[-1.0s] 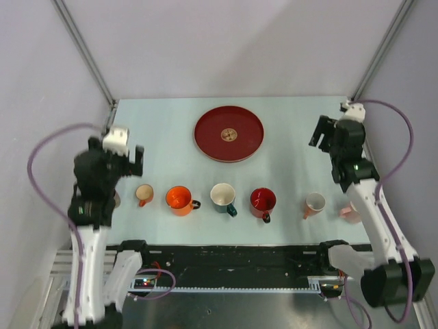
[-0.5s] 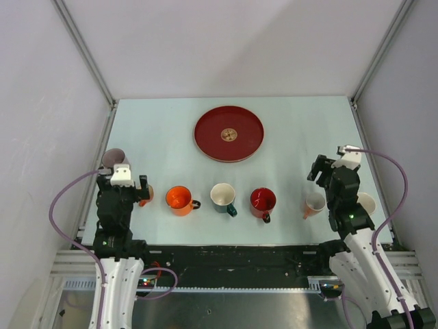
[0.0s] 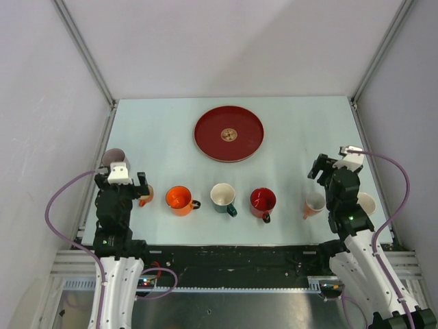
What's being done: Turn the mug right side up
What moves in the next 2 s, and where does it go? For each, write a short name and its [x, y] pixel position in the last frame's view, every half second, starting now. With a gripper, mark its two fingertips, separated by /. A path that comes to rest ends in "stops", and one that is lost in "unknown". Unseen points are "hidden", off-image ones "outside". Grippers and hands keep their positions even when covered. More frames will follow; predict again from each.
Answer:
robot's left gripper: [116, 174]/[142, 173] [93, 149]/[124, 146] outside/[51, 109] [97, 158]/[127, 154] [107, 177]/[133, 170]
robot's right gripper: [316, 161]/[338, 167] [318, 138]/[347, 141] [348, 92]/[388, 90] [308, 144]/[336, 145] [308, 160]/[334, 163]

